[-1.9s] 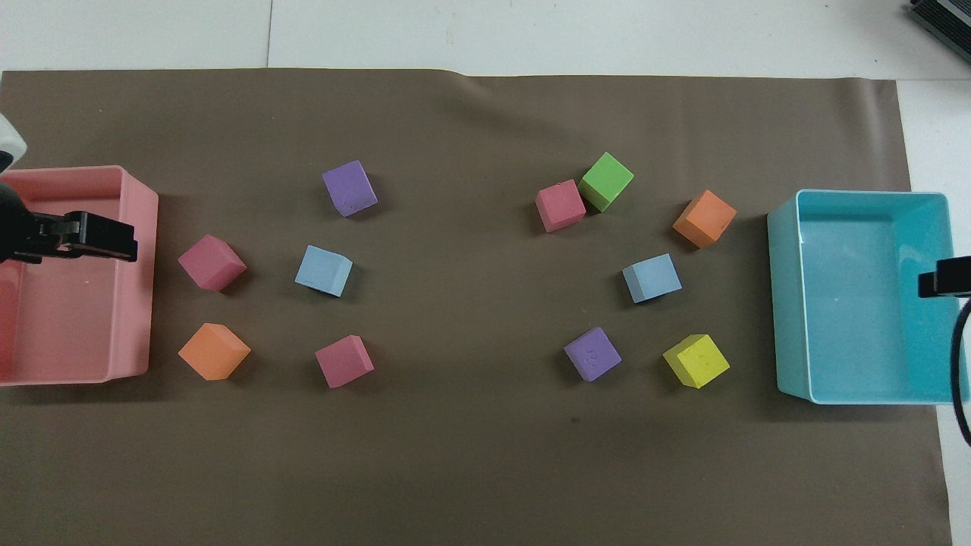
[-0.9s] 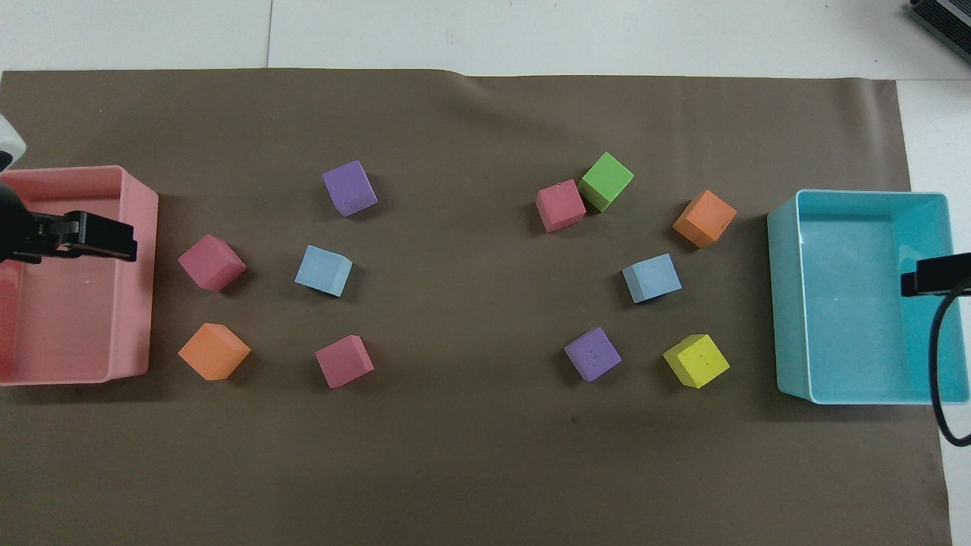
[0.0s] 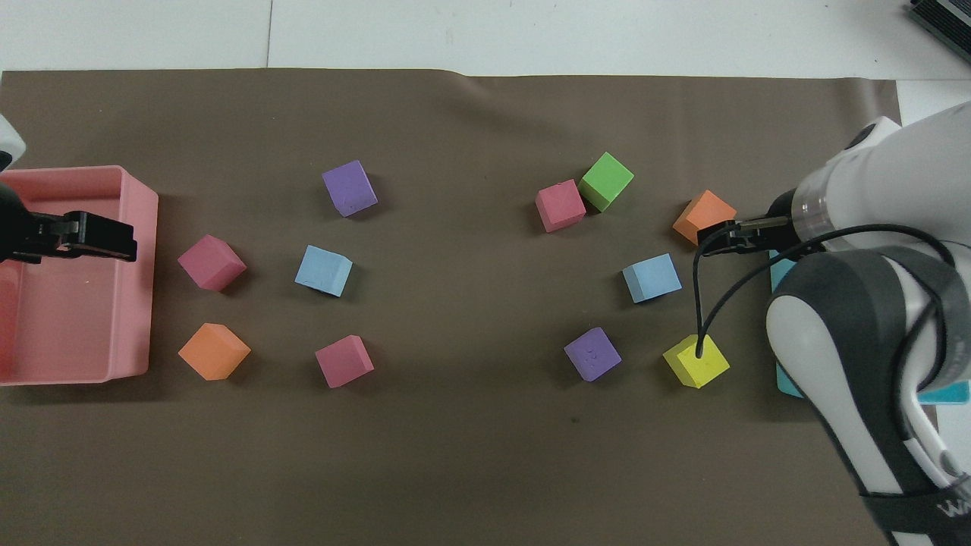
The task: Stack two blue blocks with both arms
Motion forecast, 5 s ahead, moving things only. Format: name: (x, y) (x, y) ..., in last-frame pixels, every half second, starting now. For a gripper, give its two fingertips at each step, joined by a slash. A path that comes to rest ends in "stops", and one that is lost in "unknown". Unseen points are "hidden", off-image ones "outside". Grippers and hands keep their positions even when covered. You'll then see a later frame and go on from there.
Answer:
light blue block: (651, 278) (651, 278) (651, 278) (651, 278) (650, 278) (649, 260) (634, 243) (583, 241) hidden hidden hidden
robot's right gripper: (779, 241)/(709, 246) (710, 249)/(652, 256) (693, 267)/(639, 274) (681, 275)/(629, 286) (675, 279)/(633, 290) (670, 270)/(637, 278) (662, 248)/(625, 252) (590, 252)/(553, 253) (519, 264)/(483, 264) (491, 271)/(457, 271) (493, 277)/(460, 278)

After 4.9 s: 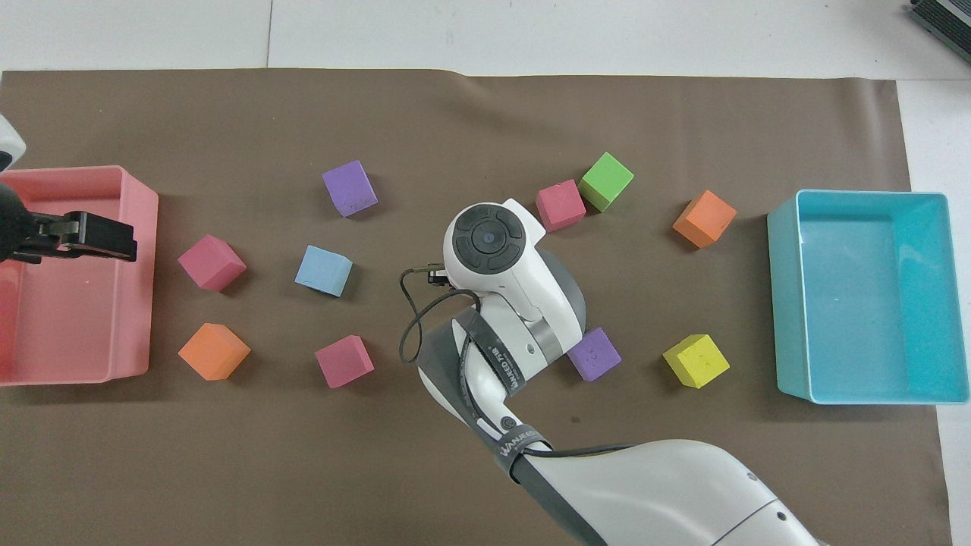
robot's left gripper: (121, 248)/(29, 252) (121, 248)/(29, 252) (122, 248)/(30, 252) (123, 249)/(31, 251) (146, 252)/(55, 251) (261, 252)/(186, 248) (340, 259)/(280, 254) (334, 262)/(278, 247) (344, 262)/(291, 247) (345, 267)/(293, 252) (344, 272)/(297, 258)
robot's right gripper: (493, 277)/(460, 277) (489, 281)/(456, 283) (491, 286)/(459, 288) (502, 283)/(448, 285) (519, 250)/(459, 251) (530, 234)/(494, 239) (538, 253)/(538, 253) (526, 279)/(526, 279) (518, 277)/(518, 277) stops

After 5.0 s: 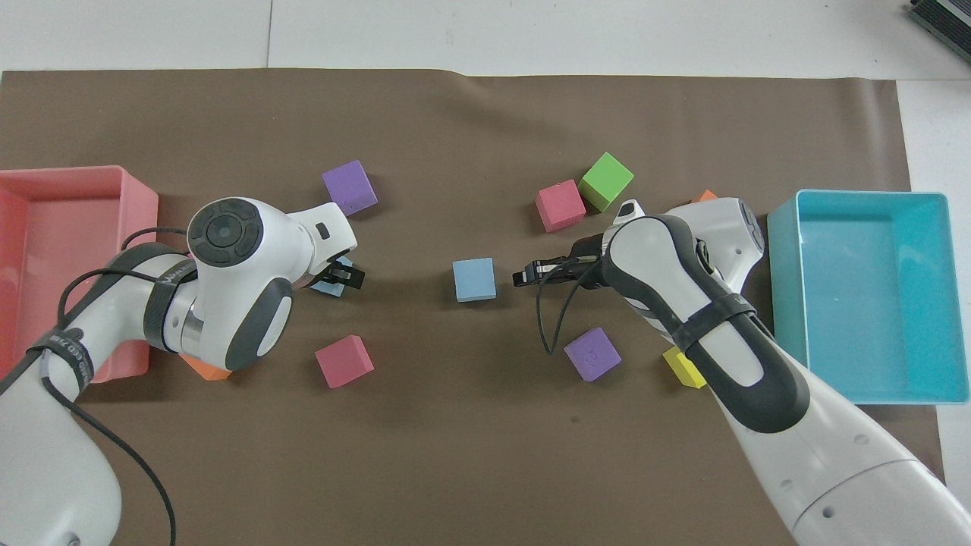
light blue block: (323, 271) (325, 268) (338, 260) (383, 262) hidden hidden (473, 275) stops
robot's left gripper: (345, 272)/(296, 258) (335, 267)/(303, 258) (338, 253)/(304, 246) (402, 254)/(366, 254) (453, 257)/(416, 260) (478, 261)/(442, 265) (487, 264)/(453, 269) stops

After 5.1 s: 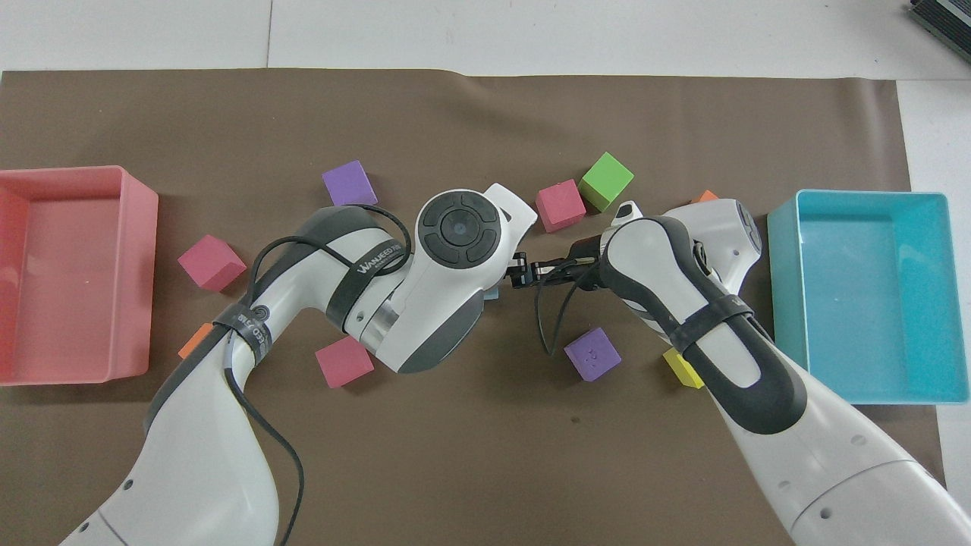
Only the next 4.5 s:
robot's left gripper: (493, 268)/(452, 273) (494, 266)/(451, 272) (501, 251)/(441, 260) (447, 222)/(381, 229) (322, 215)/(244, 226) (201, 219)/(116, 228) (140, 226)/(51, 242) stops
robot's right gripper: (516, 280)/(516, 280) (516, 280)/(515, 280) (515, 281)/(515, 281) (523, 277)/(522, 277) (563, 261)/(549, 266) (644, 230)/(596, 245) (732, 205)/(670, 218) (826, 201)/(753, 207) (905, 232)/(820, 234) (957, 289)/(864, 291)

